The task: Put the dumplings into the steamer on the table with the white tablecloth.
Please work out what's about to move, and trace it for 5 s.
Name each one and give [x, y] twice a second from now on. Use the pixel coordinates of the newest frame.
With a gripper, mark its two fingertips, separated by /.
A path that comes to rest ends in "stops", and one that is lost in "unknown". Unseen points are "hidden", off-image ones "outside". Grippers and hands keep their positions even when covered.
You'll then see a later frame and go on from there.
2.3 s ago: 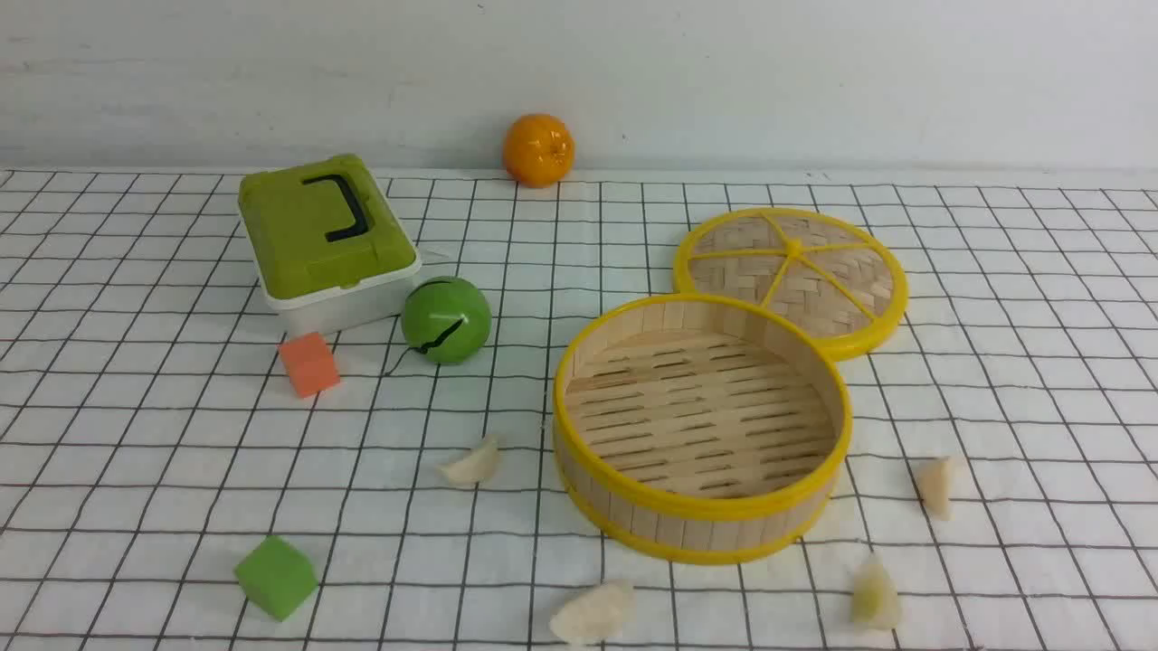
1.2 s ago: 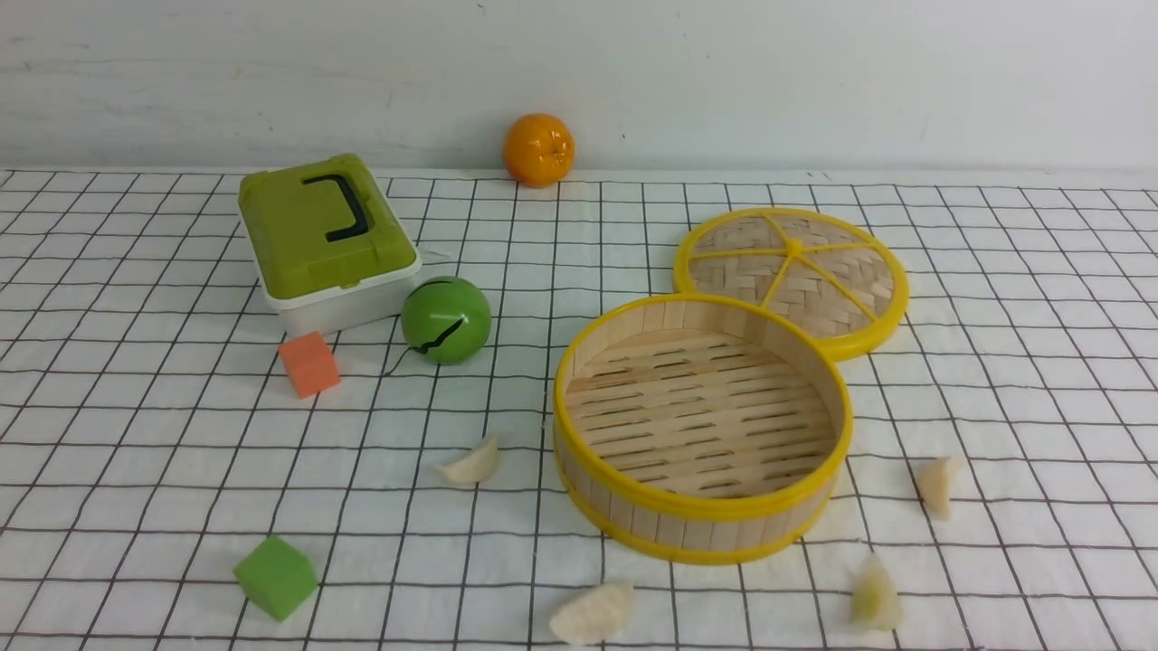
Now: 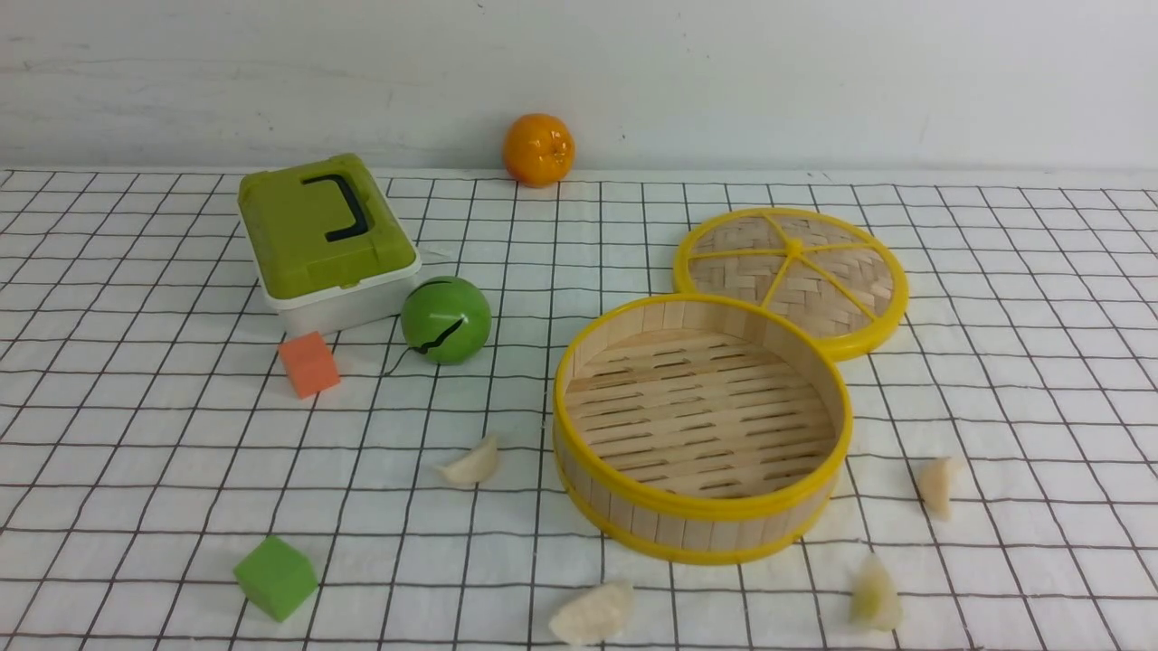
small white dumpling: [470, 463] [470, 463] [470, 463] [470, 463] [470, 463] [470, 463] [470, 463] [470, 441] [579, 414] [725, 393] [728, 374]
robot's left gripper: outside outside outside [13, 547]/[13, 547] [201, 480]/[201, 480] [367, 386]/[409, 397] [415, 421]/[486, 446] [462, 466]/[490, 481] [669, 283]/[706, 296] [712, 386]/[744, 393] [669, 310]/[752, 328]
robot's right gripper: outside outside outside [1104, 484]/[1104, 484] [1113, 521]/[1115, 520] [1139, 507]/[1141, 505] [1133, 510]/[1138, 507] [1124, 498]/[1129, 494] [1121, 499]/[1129, 494] outside outside

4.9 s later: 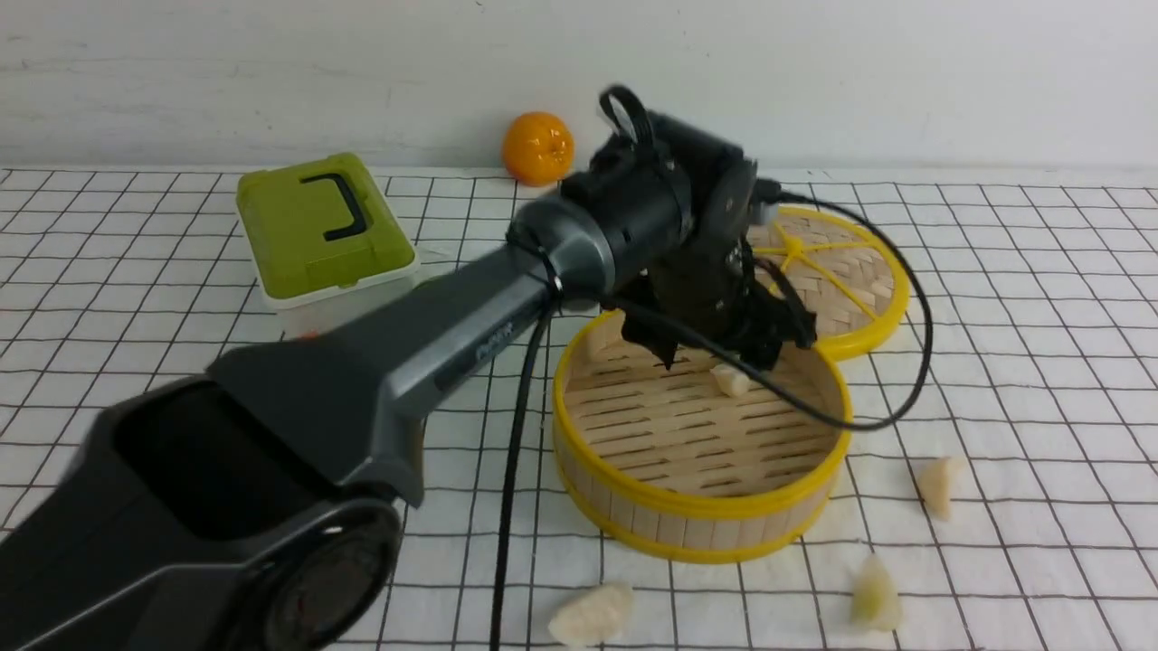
plump white dumpling: [592, 613] [592, 613] [592, 613] [626, 511] [661, 409] [663, 389] [658, 390] stops
beige dumpling: [937, 485] [937, 485] [937, 485] [937, 485] [937, 485] [937, 485] [937, 485] [937, 485] [939, 486] [957, 488] [816, 391]
robot's left gripper: [683, 355]/[757, 370] [583, 306]/[663, 336] [543, 581]/[608, 627] [575, 588]/[622, 642] [617, 491]/[648, 514] [643, 390]/[676, 400] [625, 390]/[677, 402] [529, 100]/[538, 103] [320, 392]/[320, 392] [249, 557]/[249, 557] [240, 536]/[240, 536]
robot's right gripper: outside outside outside outside outside outside outside [1041, 466]/[1066, 466] [923, 476]/[996, 480] [921, 485]/[949, 484] [783, 342]/[812, 335]

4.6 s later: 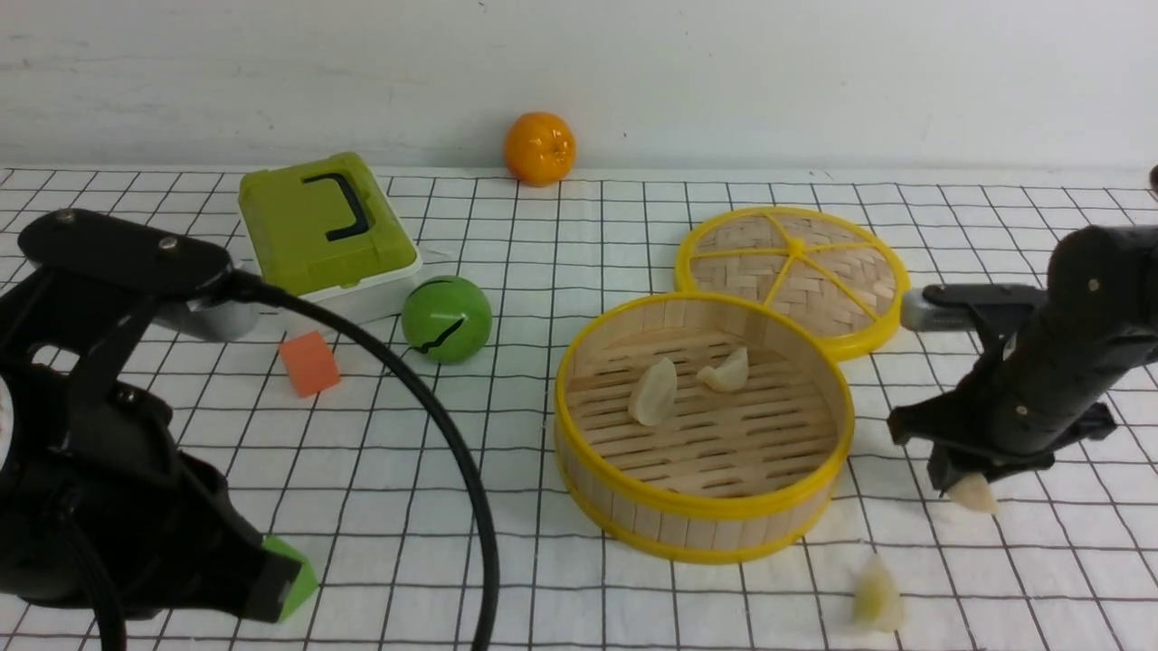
beige dumpling: [968, 486] [778, 367] [717, 443] stops
pale green dumpling: [876, 597] [876, 597] [876, 597] [876, 597] [876, 597] [858, 564] [814, 481] [778, 414] stops
robot's left gripper: [243, 552]/[243, 552] [225, 536]/[225, 536] [50, 644]/[50, 644] [29, 619]/[29, 619] [31, 613]/[31, 613] outside outside outside stops
robot's right gripper: [929, 486]/[957, 485] [737, 354]/[765, 346] [679, 447]/[728, 429] [812, 474]/[888, 449] [863, 557]/[943, 550] [869, 592]/[907, 586] [773, 355]/[809, 346] [758, 414]/[803, 400] [823, 268]/[878, 252] [1049, 298]/[1049, 298] [1041, 310]/[1041, 310]

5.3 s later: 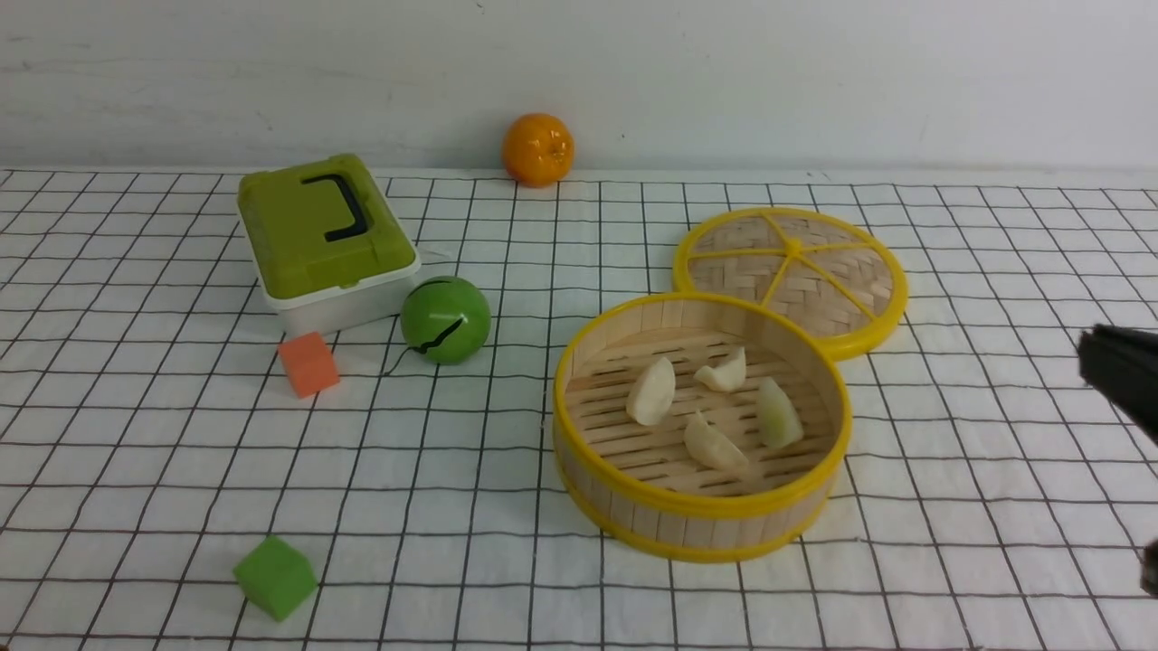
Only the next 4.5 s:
robot's left gripper: outside outside outside outside [43, 476]/[43, 476] outside outside stops

